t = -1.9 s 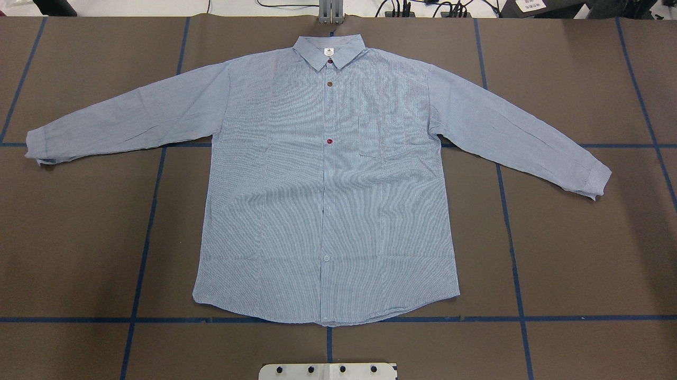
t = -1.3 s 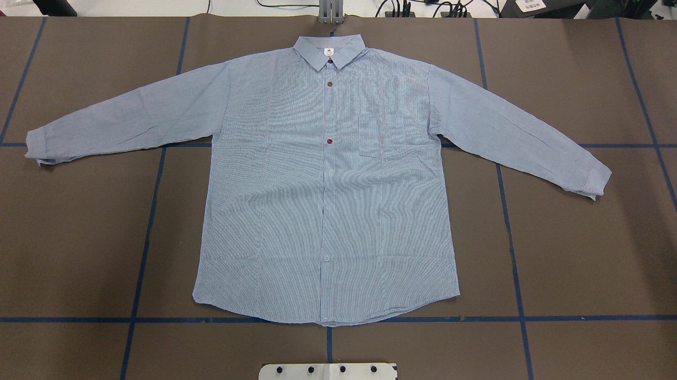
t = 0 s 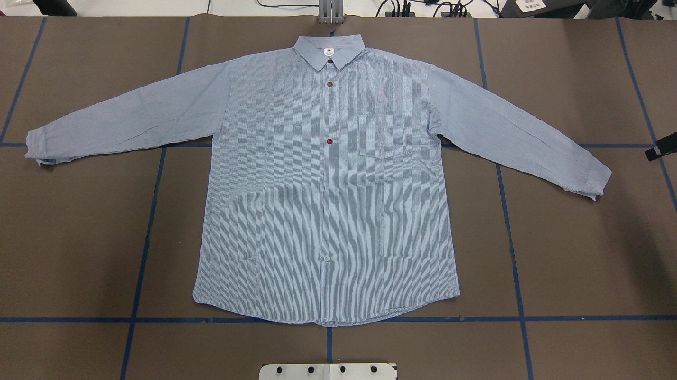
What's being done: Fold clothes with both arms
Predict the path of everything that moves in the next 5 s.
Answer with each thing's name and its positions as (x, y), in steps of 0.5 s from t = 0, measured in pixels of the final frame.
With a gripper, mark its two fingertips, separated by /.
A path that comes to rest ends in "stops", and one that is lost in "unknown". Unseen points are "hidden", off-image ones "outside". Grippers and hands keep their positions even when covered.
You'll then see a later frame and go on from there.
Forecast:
robot's right gripper: (650, 156)/outside (623, 159)/(655, 151) (585, 166)/(617, 164) (578, 177)/(611, 174) (583, 182)/(615, 180) (585, 185)/(615, 184) (587, 186)/(608, 185) (587, 184)/(601, 184) (591, 186)/(600, 186) (589, 184)/(605, 183) (589, 179)/(605, 178)

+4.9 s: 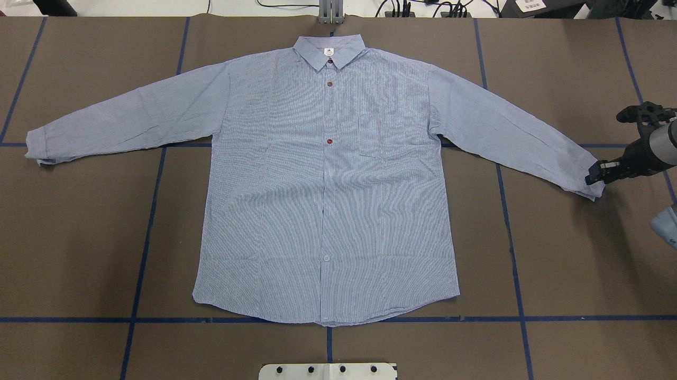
robot's right gripper: (588, 181)/(604, 180) (592, 172)/(609, 170) (592, 169)/(610, 166) (590, 168)/(613, 164) (590, 169)/(614, 165) (590, 171)/(616, 166) (591, 172)/(617, 168) (591, 173)/(614, 170) (593, 174)/(609, 172) (593, 171)/(595, 171) (590, 159)/(591, 159)

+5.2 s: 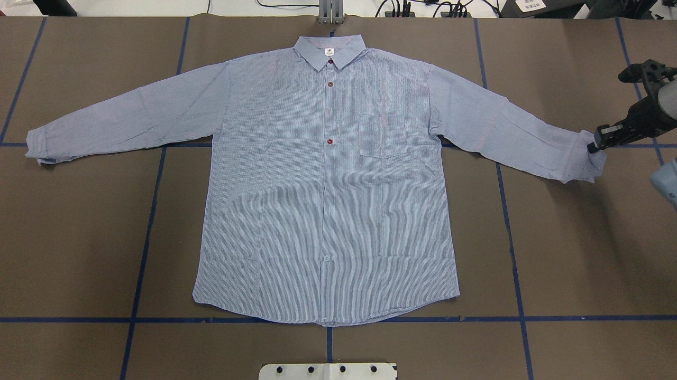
light blue striped shirt: (325, 176) (322, 174) (318, 172) (308, 173) (304, 174) (302, 175) stops
robot's right gripper: (590, 151)/(592, 150) (585, 102)/(586, 102) (551, 46)/(552, 47) (480, 12)/(481, 13) outside outside (331, 27)/(333, 27) (320, 46)/(322, 45) (306, 72)/(308, 71) (290, 92)/(291, 92) (281, 99)/(282, 98)

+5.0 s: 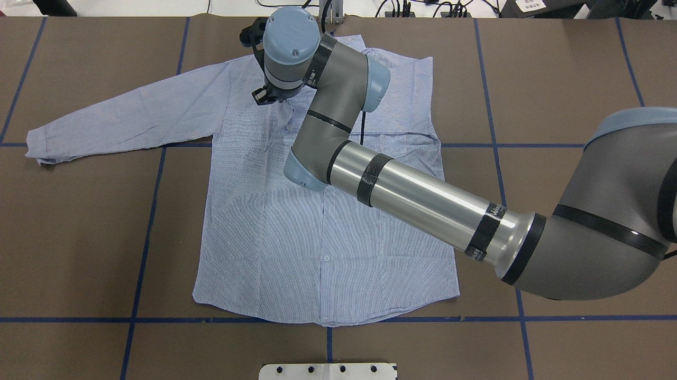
robot's left gripper: outside outside outside outside outside outside/(2, 122) outside/(33, 145) (11, 161)/(44, 146) (19, 159)/(50, 145) (24, 159)/(51, 147) (30, 157)/(49, 149)
robot's right gripper: (281, 99)/(282, 98) (274, 104)/(277, 102) (248, 104)/(279, 93) (240, 100)/(279, 91) (271, 99)/(313, 92) (326, 88)/(372, 85) (358, 90)/(405, 88) stops

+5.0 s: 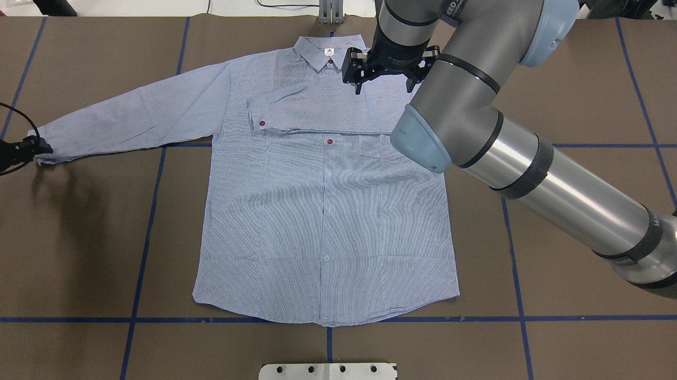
light blue striped shirt: (299, 179) (299, 179) (299, 179) (299, 179) (299, 179) (299, 179) (301, 179) (305, 179) (311, 179) (317, 181) (321, 183)
robot's left gripper: (30, 157)/(49, 149) (31, 156)/(50, 148) (35, 154)/(48, 149) (36, 153)/(49, 147) (37, 152)/(48, 147) (41, 148)/(45, 146) (55, 139)/(56, 138) (78, 102)/(80, 101) (115, 53)/(117, 52) (167, 20)/(169, 19) (227, 10)/(229, 9)
robot's right gripper: (359, 91)/(406, 89) (358, 90)/(405, 89) (360, 92)/(406, 90) (362, 93)/(408, 91) (362, 93)/(408, 92) (362, 94)/(408, 92) (366, 97)/(412, 95) (388, 103)/(433, 102) (431, 106)/(476, 106) (475, 117)/(521, 116) (500, 123)/(546, 121)

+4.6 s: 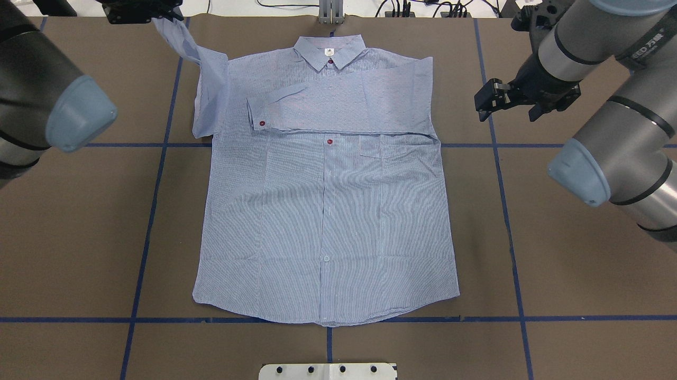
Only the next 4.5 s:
robot's left gripper: (178, 16)/(180, 15) (238, 15)/(240, 13) (273, 43)/(275, 42) (277, 48)/(279, 46) (310, 72)/(312, 70) (336, 113)/(338, 112) (352, 142)/(354, 142) (353, 145)/(355, 145) (365, 146)/(367, 146) (372, 166)/(373, 167)
robot's right gripper: (483, 118)/(529, 117) (501, 123)/(546, 121) (501, 124)/(546, 122) (500, 125)/(545, 123) (499, 125)/(543, 123) stops

